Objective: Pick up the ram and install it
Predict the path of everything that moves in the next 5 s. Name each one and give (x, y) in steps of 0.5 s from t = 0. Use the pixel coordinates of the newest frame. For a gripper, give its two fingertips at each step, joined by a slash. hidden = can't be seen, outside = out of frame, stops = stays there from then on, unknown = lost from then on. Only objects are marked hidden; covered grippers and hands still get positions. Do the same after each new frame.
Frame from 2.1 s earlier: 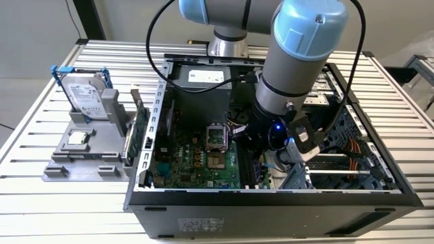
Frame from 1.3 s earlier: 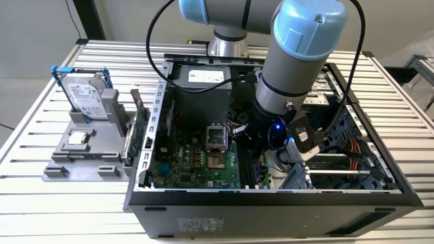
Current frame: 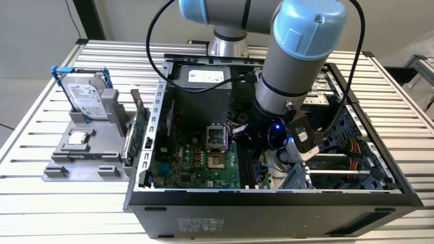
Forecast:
gripper: (254, 156)/(254, 156) (254, 156)/(254, 156) (254, 157)/(254, 157) (253, 158)/(253, 158) (273, 155)/(236, 154) (273, 155)/(236, 154) (273, 155)/(236, 154) (274, 154)/(236, 153) (275, 151)/(237, 150) (277, 147)/(238, 146) (279, 144)/(239, 143)

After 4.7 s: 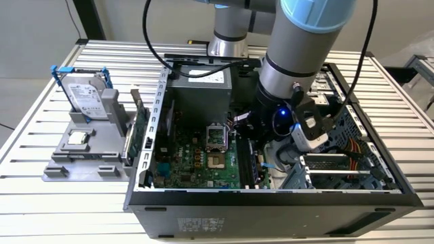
gripper: (278, 145)/(239, 144) (279, 144)/(239, 143) (258, 147)/(258, 147) stops

